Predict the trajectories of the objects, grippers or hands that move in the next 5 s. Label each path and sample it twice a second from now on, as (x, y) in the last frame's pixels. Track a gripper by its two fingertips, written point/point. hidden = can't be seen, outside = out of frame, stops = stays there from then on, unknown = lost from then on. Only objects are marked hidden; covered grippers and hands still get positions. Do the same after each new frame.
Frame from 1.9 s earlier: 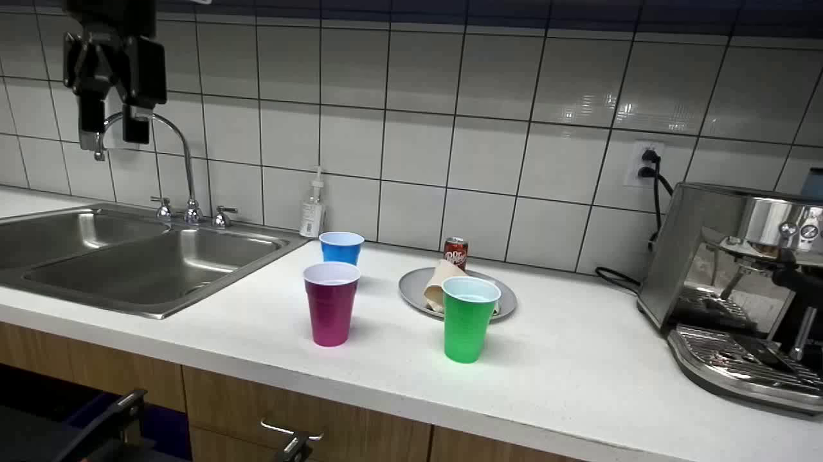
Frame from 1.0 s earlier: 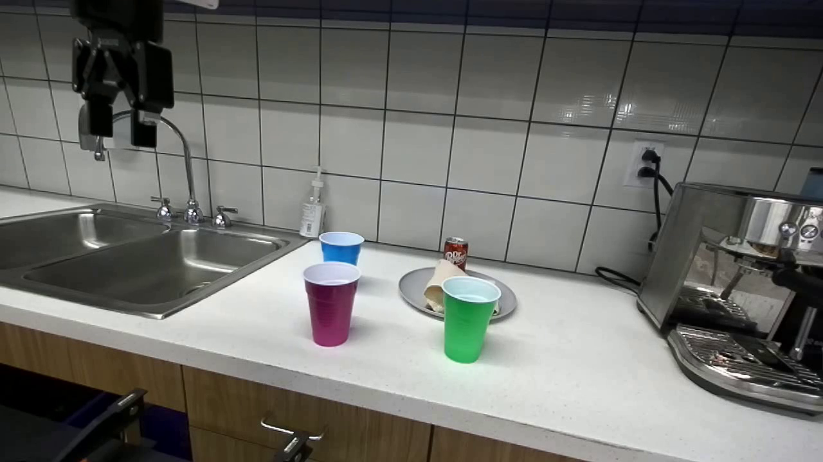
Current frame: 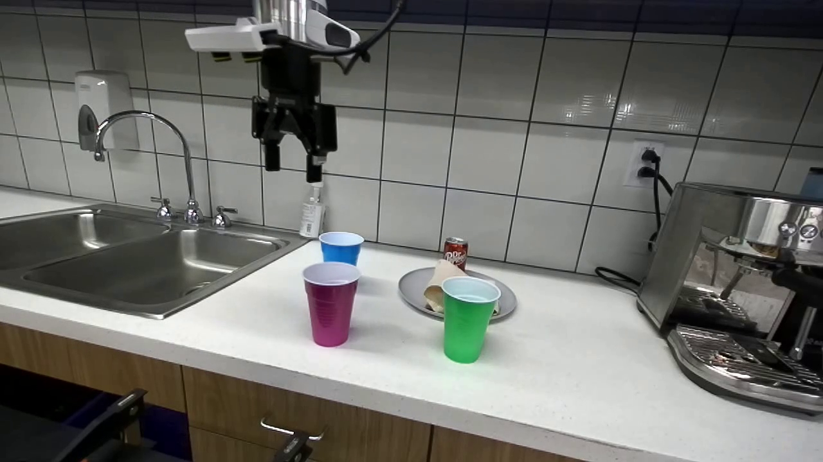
beige cloth: (458, 290) (458, 290) (458, 290) (458, 290) (458, 290) (458, 290) (458, 290) (459, 290) (460, 290) (463, 282) (475, 270)
gripper: (316, 181)/(275, 171) (372, 195)/(333, 186) (417, 208)/(379, 199) (440, 227)/(401, 221) (456, 256)/(417, 252) (464, 270)/(426, 266) (472, 281)/(434, 279) (472, 286)/(441, 284) (461, 288)/(452, 287) (462, 278)/(459, 278) (482, 255)/(478, 254)

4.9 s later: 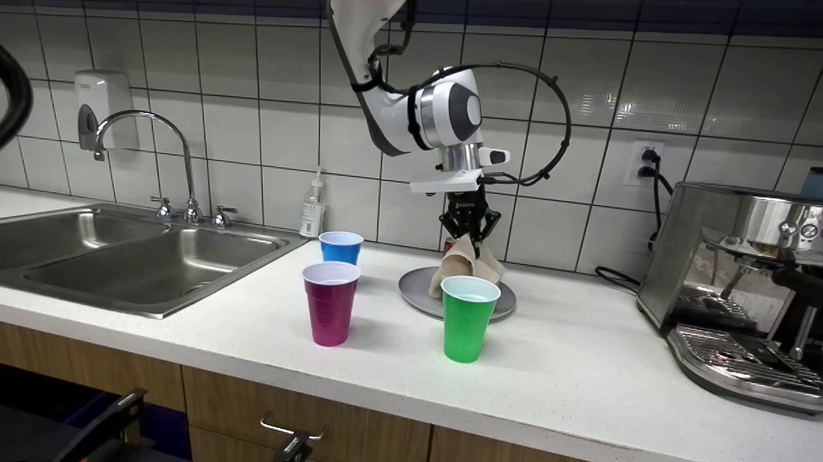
beige cloth: (467, 269) (497, 271) (528, 278) (557, 290) (570, 323) (571, 350) stops
small red wrapper: hidden (505, 299) (520, 306) (546, 320) (563, 357) (568, 389) stops
gripper: (475, 260)/(471, 259) (504, 252)/(501, 251) (536, 260)/(532, 260) (574, 273)/(570, 272) (590, 281)/(575, 279) (587, 270)/(549, 264) (547, 250)/(508, 245) (552, 253)/(512, 248) (552, 253)/(512, 248) (542, 250)/(504, 244) (515, 245)/(480, 238)

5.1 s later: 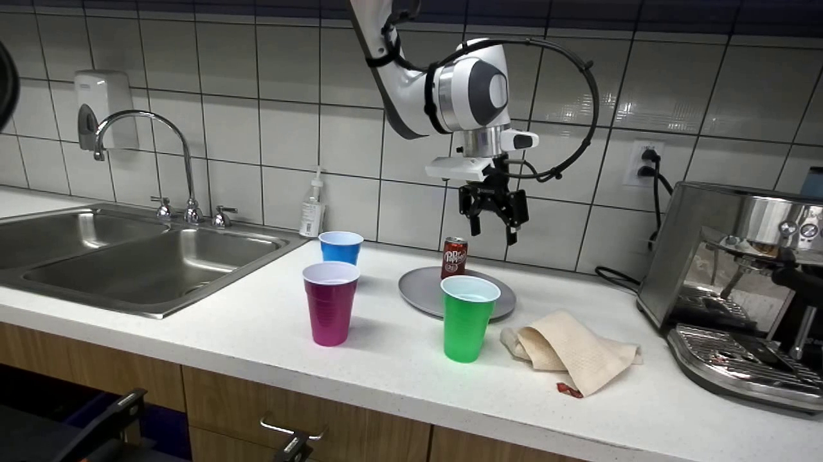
red soda can: (454, 261) (454, 261) (454, 261) (454, 261) (454, 261) (454, 261) (454, 261) (454, 261) (458, 261) (457, 255) (443, 247)
gripper: (512, 244)/(477, 237) (493, 239)/(460, 230) (486, 240)/(454, 231) (478, 240)/(446, 230) (476, 242)/(445, 233) (472, 245)/(442, 236) (472, 252)/(442, 242) (469, 256)/(447, 249) (471, 256)/(451, 250) (471, 252)/(451, 246) (455, 243)/(436, 237)

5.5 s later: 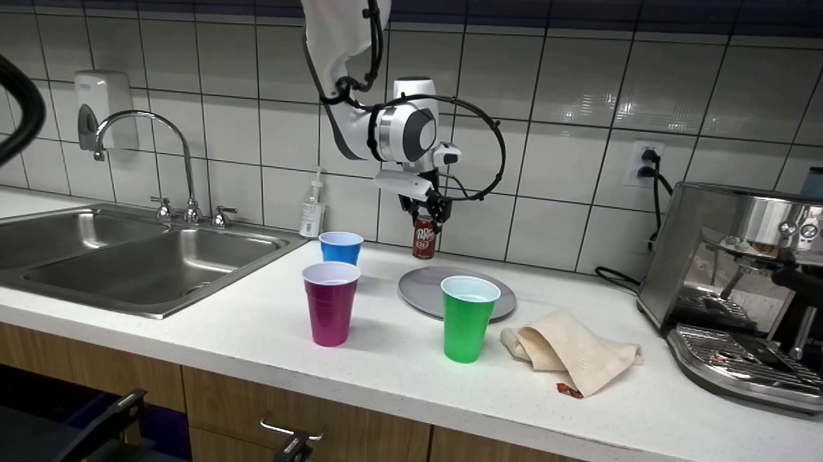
red soda can: (424, 237) (410, 244) (395, 251) (390, 256) stops
gripper: (437, 232)/(418, 227) (419, 237)/(399, 232) (405, 245)/(385, 240) (403, 249)/(382, 244) (409, 244)/(378, 237) (424, 239)/(390, 233) (421, 230)/(385, 224) (421, 227)/(382, 220) (412, 227)/(371, 219) (391, 236)/(350, 227) (385, 236)/(344, 227)

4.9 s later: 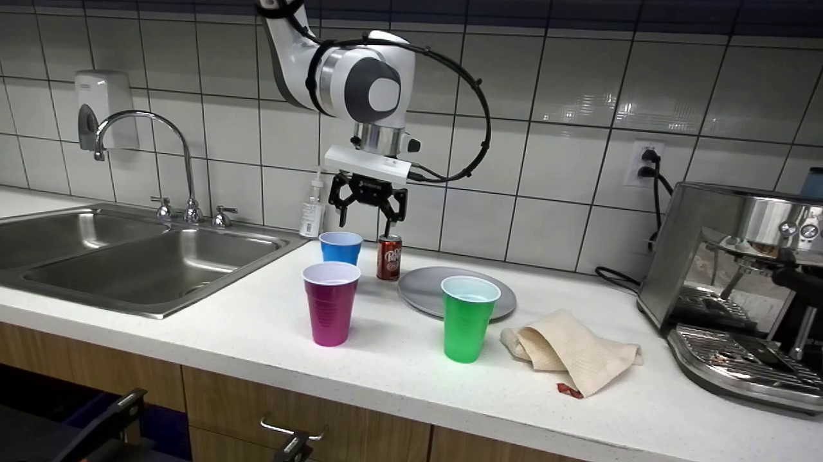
blue plastic cup: (341, 261) (341, 261) (341, 261) (341, 261) (341, 261) (341, 261) (341, 261) (351, 256) (361, 251) (377, 246) (410, 239)
gripper: (385, 236)/(344, 227) (385, 236)/(344, 227) (385, 236)/(344, 227) (384, 240)/(343, 231) (380, 245)/(340, 236) (379, 251)/(339, 244) (370, 253)/(349, 249) (360, 253)/(358, 252) (365, 251)/(363, 251) (395, 239)/(393, 238) (430, 231)/(428, 231)

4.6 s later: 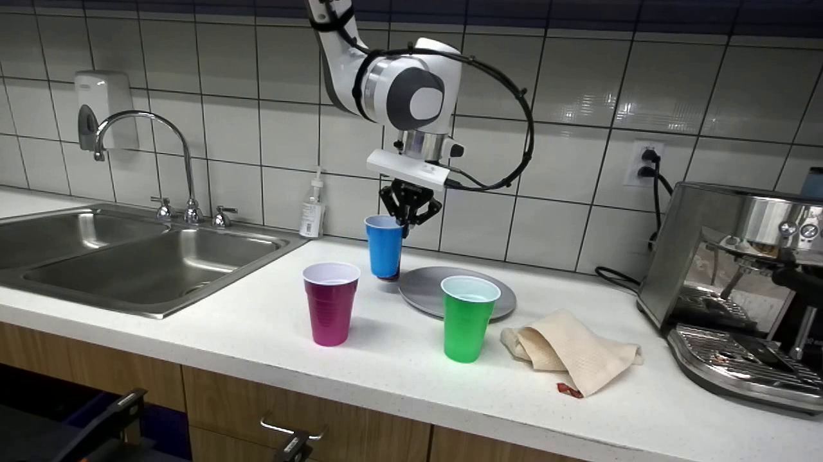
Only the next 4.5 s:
blue plastic cup: (385, 245) (414, 238) (420, 246) (423, 253) (426, 260) (426, 265) stops
gripper: (403, 238)/(401, 237) (434, 230)/(432, 229) (439, 239)/(438, 239) (447, 249)/(445, 249) (446, 253)/(444, 252) (445, 257)/(444, 256) (450, 260)/(432, 255) (464, 252)/(427, 241) (472, 239)/(432, 228) (469, 235)/(427, 224)

